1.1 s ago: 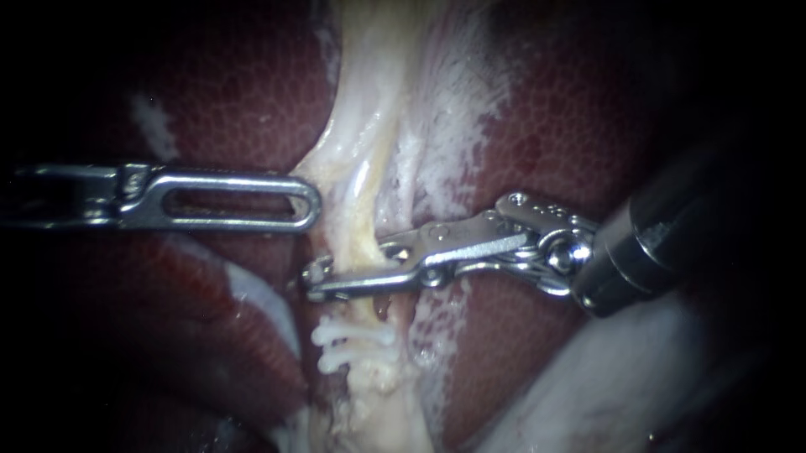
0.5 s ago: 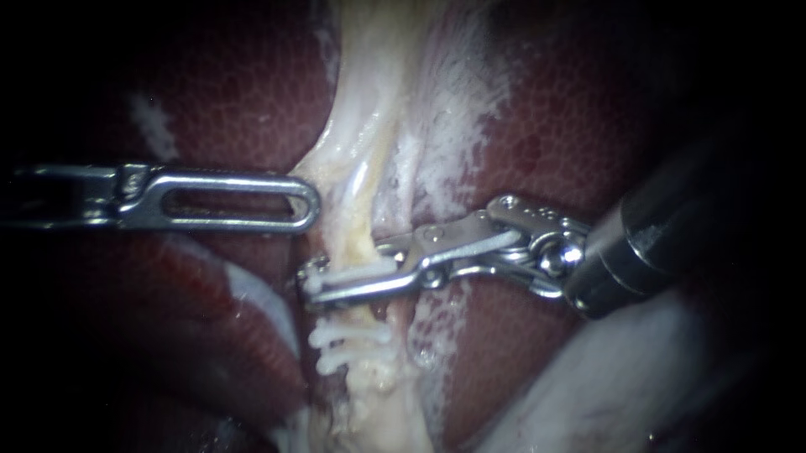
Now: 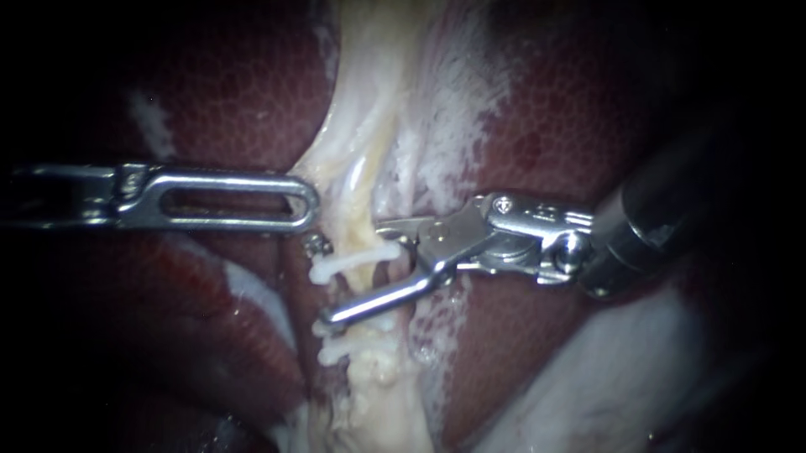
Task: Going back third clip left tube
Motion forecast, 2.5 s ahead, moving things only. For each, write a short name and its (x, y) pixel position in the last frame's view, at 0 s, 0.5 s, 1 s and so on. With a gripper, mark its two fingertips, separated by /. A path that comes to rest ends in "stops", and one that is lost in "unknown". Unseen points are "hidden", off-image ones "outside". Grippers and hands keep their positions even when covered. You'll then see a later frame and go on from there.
right gripper: (310, 243)/(319, 326) (350, 237)/(360, 313) (412, 221)/(423, 302) (477, 204)/(495, 286) (484, 198)/(502, 282) (486, 200)/(502, 285)

